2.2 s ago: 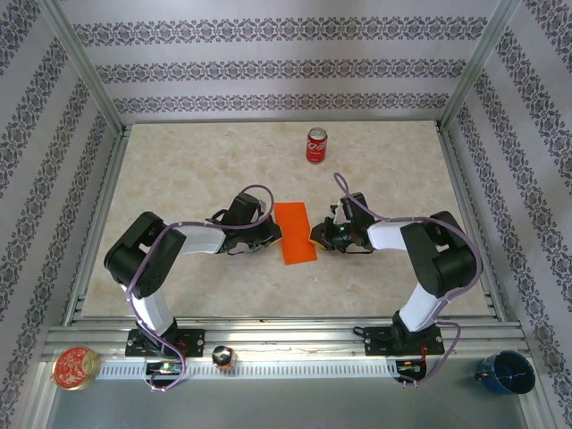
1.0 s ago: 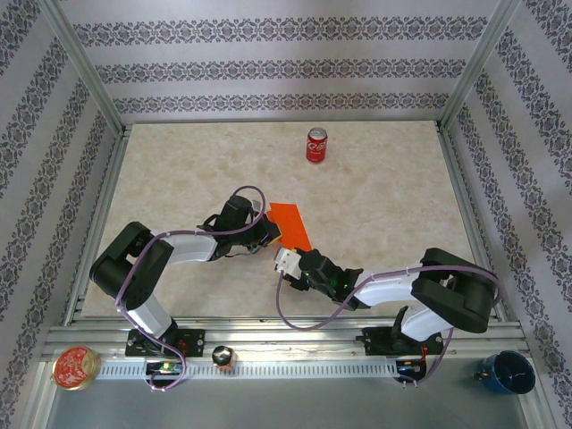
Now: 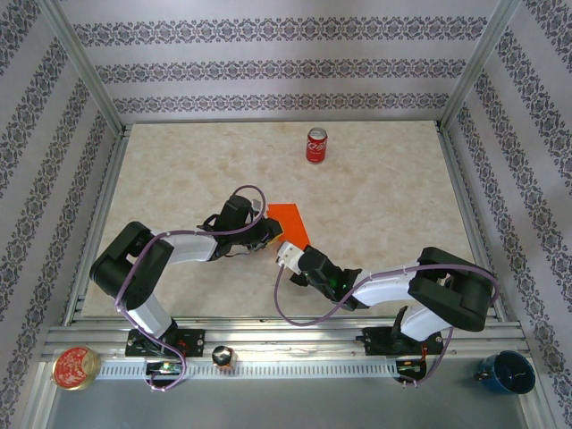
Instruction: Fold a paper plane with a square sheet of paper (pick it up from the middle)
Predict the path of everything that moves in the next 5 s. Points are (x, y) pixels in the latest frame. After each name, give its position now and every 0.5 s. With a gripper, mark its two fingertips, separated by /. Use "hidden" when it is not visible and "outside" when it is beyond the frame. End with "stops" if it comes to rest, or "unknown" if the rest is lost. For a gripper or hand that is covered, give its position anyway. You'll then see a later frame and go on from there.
orange paper sheet: (288, 231) (282, 233) (279, 241) stops
robot's left gripper: (279, 235)/(283, 231) (263, 209)/(271, 206) (278, 219)/(282, 218) (276, 228)/(280, 227) stops
robot's right gripper: (290, 254)/(291, 253) (285, 257)/(286, 256) (275, 262)/(275, 262) (278, 261)/(279, 260) (283, 254)/(284, 254) (284, 253)/(284, 252) stops

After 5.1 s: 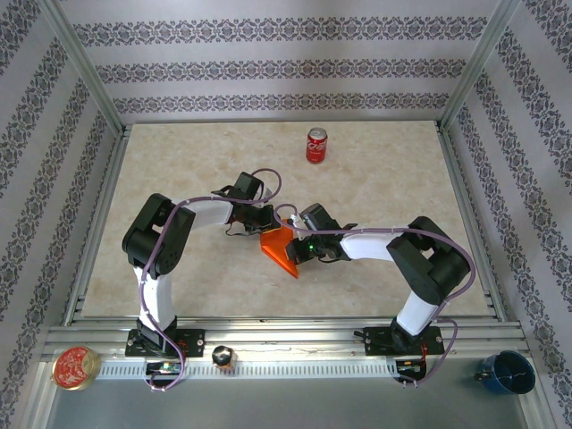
robot's left gripper: (276, 228)/(279, 227) (276, 228)/(279, 227) (276, 228)/(279, 227) (276, 227)/(280, 226) (269, 222)/(272, 221) (273, 240)/(274, 239) (280, 249)/(280, 249) stops
robot's right gripper: (288, 253)/(288, 253) (288, 253)/(288, 252) (288, 253)/(289, 253) (288, 253)/(288, 253) (288, 252)/(288, 252) (288, 250)/(288, 250) (288, 250)/(288, 250) (288, 250)/(288, 250) (287, 249)/(292, 248) (284, 248)/(286, 248) (278, 261)/(278, 261)

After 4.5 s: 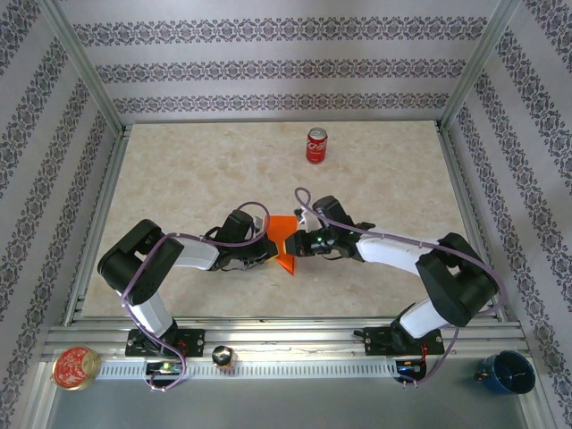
robot's left gripper: (278, 253)/(278, 253) (278, 253)/(278, 253) (278, 253)/(278, 253) (278, 253)/(278, 253) (278, 253)/(278, 253) (278, 253)/(278, 253) (277, 252)/(277, 252) (278, 249)/(279, 248) (272, 249)/(272, 249) (261, 237)/(262, 237) (275, 235)/(275, 235)
robot's right gripper: (284, 248)/(285, 248) (278, 261)/(278, 261) (280, 268)/(281, 268) (285, 274)/(286, 274) (291, 275)/(292, 275) (282, 260)/(282, 260) (284, 266)/(284, 267) stops

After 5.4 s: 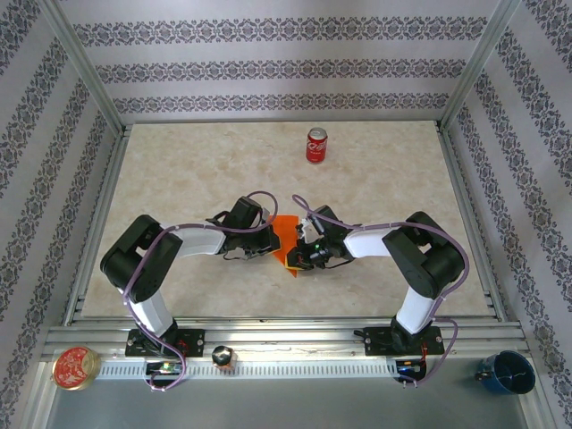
robot's left gripper: (279, 247)/(280, 247) (278, 247)/(279, 247) (279, 247)/(279, 247) (279, 248)/(279, 248) (279, 247)/(279, 247) (283, 247)/(283, 246) (282, 257)/(282, 257) (269, 248)/(270, 248) (259, 241)/(259, 241) (259, 241)/(263, 239) (263, 240)/(267, 238)
robot's right gripper: (287, 265)/(287, 265) (288, 265)/(289, 265) (279, 262)/(279, 262) (294, 275)/(295, 275) (289, 264)/(289, 264) (291, 269)/(292, 269) (291, 268)/(292, 269) (291, 268)/(291, 268) (295, 268)/(296, 268) (306, 246)/(310, 247) (304, 246)/(307, 247)

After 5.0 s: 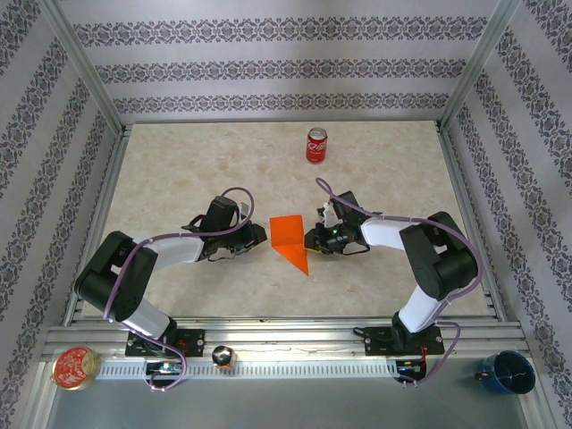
robot's left gripper: (263, 240)/(267, 238) (264, 242)/(268, 239) (262, 244)/(269, 240) (265, 243)/(272, 237) (267, 240)/(274, 235) (267, 240)/(274, 235) (266, 238)/(274, 231) (265, 237)/(274, 230) (266, 239)/(275, 231) (272, 234)/(276, 229) (276, 227)/(276, 227)
robot's right gripper: (304, 246)/(307, 248) (302, 243)/(303, 243) (302, 240)/(302, 240) (303, 237)/(303, 237) (304, 237)/(307, 239) (301, 236)/(302, 237) (299, 233)/(300, 233) (298, 229)/(298, 230) (298, 227)/(299, 227) (300, 228)/(301, 228) (301, 232)/(303, 234)

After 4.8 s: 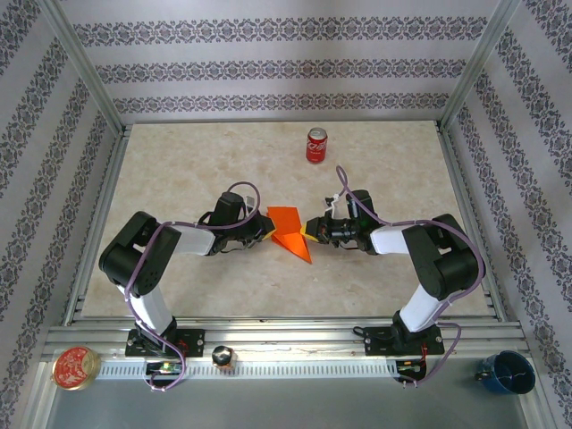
orange paper sheet: (288, 232) (281, 233) (274, 234) (272, 234) (272, 234) (272, 234) (272, 234) (273, 234) (271, 234) stops
robot's left gripper: (275, 229)/(276, 228) (273, 227)/(273, 227) (265, 226)/(265, 226) (262, 225)/(262, 225) (264, 227)/(265, 227) (265, 228)/(265, 228) (265, 228)/(265, 228) (266, 228)/(266, 228) (267, 227)/(267, 227) (257, 230)/(264, 224) (248, 227)/(256, 221)
robot's right gripper: (301, 231)/(301, 231) (308, 230)/(317, 234) (329, 222)/(354, 225) (307, 252)/(316, 246) (287, 256)/(294, 247) (284, 250)/(289, 244) (285, 248)/(288, 244) (286, 249)/(290, 245) (288, 248)/(289, 247) (286, 251)/(287, 251) (278, 246)/(279, 245)

